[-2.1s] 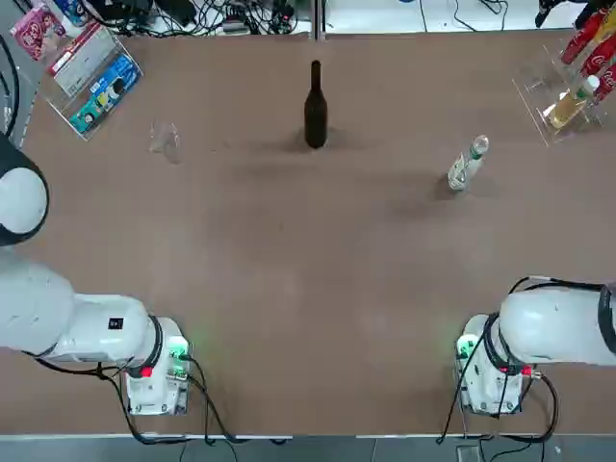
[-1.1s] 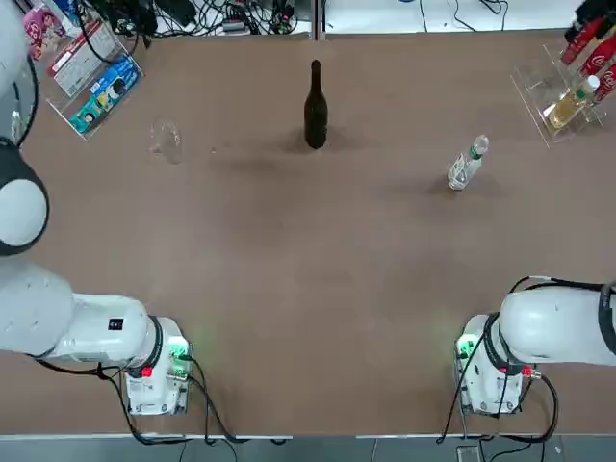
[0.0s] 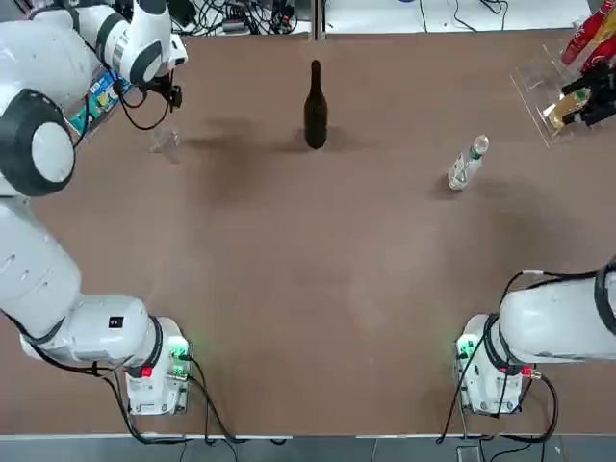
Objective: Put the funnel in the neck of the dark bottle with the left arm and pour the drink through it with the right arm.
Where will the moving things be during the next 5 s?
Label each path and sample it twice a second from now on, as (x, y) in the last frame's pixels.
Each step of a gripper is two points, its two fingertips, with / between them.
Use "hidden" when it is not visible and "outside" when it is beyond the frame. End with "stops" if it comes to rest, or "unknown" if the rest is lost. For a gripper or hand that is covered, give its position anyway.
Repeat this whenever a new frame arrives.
clear plastic funnel: (166, 142) (166, 142) (167, 141) (181, 105) (198, 60) (240, 26) (287, 8) (300, 15) (305, 25) (310, 34) (309, 34)
clear drink bottle with green neck label: (467, 166) (467, 166) (467, 166) (467, 166) (467, 166) (467, 166) (467, 166) (467, 165) (466, 164) (466, 162) (473, 144)
left gripper: (172, 113)/(177, 105) (167, 128)/(172, 120) (158, 134)/(162, 127) (167, 99)/(171, 92) (183, 53)/(187, 47) (221, 25)/(224, 17) (266, 8)/(269, 1) (280, 17)/(283, 10) (286, 31)/(290, 23) (291, 43)/(295, 34) (291, 43)/(295, 35)
right gripper: (562, 90)/(563, 121) (526, 116)/(529, 145) (496, 139)/(500, 168) (485, 145)/(489, 174) (478, 148)/(481, 177) (472, 154)/(475, 181) (469, 157)/(472, 184) (466, 157)/(468, 181) (464, 158)/(465, 177) (463, 158)/(462, 172) (469, 139)/(469, 155)

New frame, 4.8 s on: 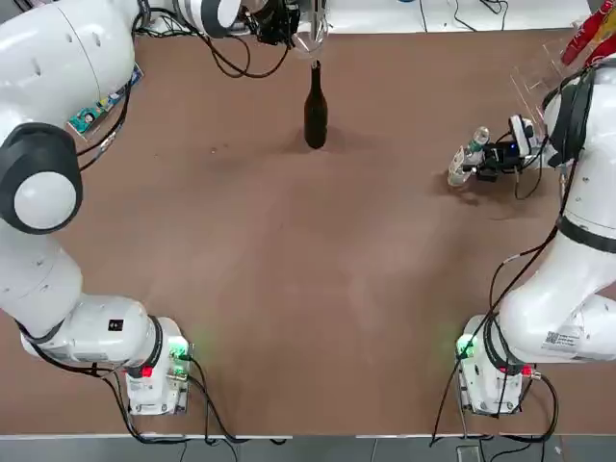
clear drink bottle with green neck label: (467, 159) (482, 122) (496, 101) (505, 87) (515, 73) (524, 59) (528, 48) (528, 43) (522, 39) (508, 36) (490, 35)
left gripper: (291, 43)/(295, 35) (291, 43)/(295, 35) (291, 43)/(295, 35) (285, 52)/(290, 45) (269, 62)/(256, 55) (257, 73)/(232, 65) (260, 84)/(249, 73) (282, 88)/(280, 68) (298, 90)/(301, 64) (304, 88)/(306, 59) (310, 85)/(312, 54)
right gripper: (464, 154)/(463, 168) (477, 117)/(477, 136) (490, 95)/(491, 115) (499, 81)/(501, 102) (508, 67)/(511, 88) (516, 54)/(520, 74) (518, 43)/(524, 62) (519, 36)/(521, 54) (514, 29)/(513, 48) (501, 25)/(497, 44) (485, 23)/(478, 41)

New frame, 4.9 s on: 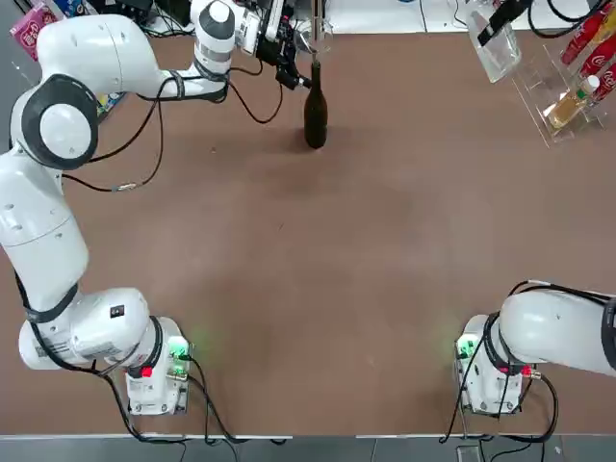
clear drink bottle with green neck label: (492, 35) (482, 34) (468, 35) (442, 41) (423, 48) (412, 52) (386, 67) (363, 69) (348, 76) (342, 80) (337, 80)
left gripper: (310, 86)/(311, 55) (312, 82)/(316, 53) (314, 78)/(319, 52) (314, 75)/(319, 55) (315, 70)/(319, 59) stops
right gripper: (487, 23)/(480, 41) (477, 23)/(470, 40) (464, 23)/(456, 41) (442, 30)/(430, 46) (425, 39)/(411, 57) (415, 44)/(400, 61) (391, 63)/(373, 78) (370, 63)/(351, 77) (357, 69)/(337, 82) (352, 74)/(330, 84) (348, 75)/(325, 82)

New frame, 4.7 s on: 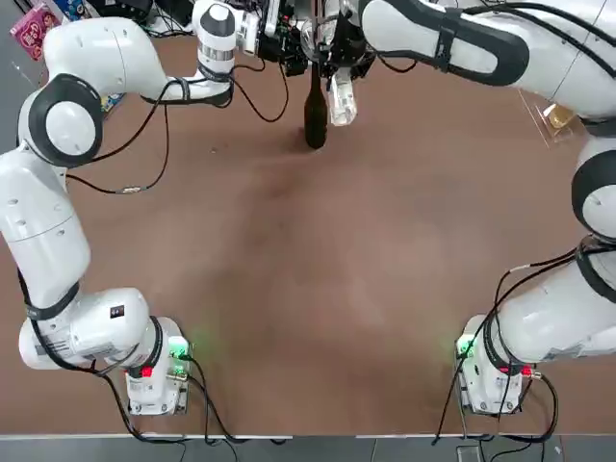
clear drink bottle with green neck label: (340, 80) (335, 80) (329, 81) (326, 81) (325, 82) (326, 79) (336, 63) (365, 38) (411, 13) (460, 1) (484, 14)
left gripper: (316, 66)/(319, 58) (316, 66)/(319, 58) (316, 66)/(319, 58) (316, 66)/(319, 58) (316, 66)/(319, 58) (316, 66)/(319, 58) (315, 68)/(318, 56) (311, 72)/(315, 46) (285, 73)/(292, 41) (245, 64)/(250, 39) (223, 50)/(227, 28)
right gripper: (351, 75)/(328, 84) (347, 75)/(323, 81) (342, 74)/(318, 78) (339, 75)/(315, 77) (339, 75)/(315, 77) (340, 72)/(316, 74) (349, 54)/(324, 59) (376, 28)/(352, 38) (398, 12)/(375, 23) outside outside

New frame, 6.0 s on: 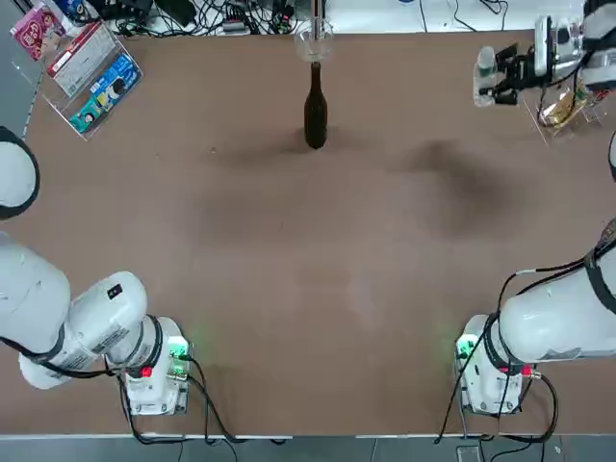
clear drink bottle with green neck label: (485, 78) (477, 122) (470, 149) (464, 162) (462, 167) stops
right gripper: (480, 72)/(479, 92) (471, 118)/(470, 135) (465, 145)/(463, 161) (461, 157)/(460, 172) (459, 161)/(458, 177) (459, 159)/(459, 180) (458, 156)/(461, 183) (463, 156)/(467, 184) (475, 158)/(477, 186) (495, 158)/(500, 185) (528, 116)/(536, 138)

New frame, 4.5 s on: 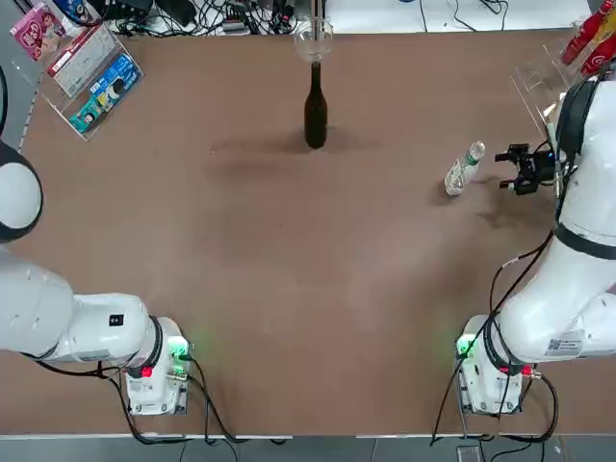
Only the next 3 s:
right gripper: (495, 158)/(500, 185) (528, 116)/(536, 138) (552, 72)/(568, 82) (557, 31)/(583, 33) (548, 10)/(584, 11) (540, 19)/(579, 21) (536, 22)/(576, 22)

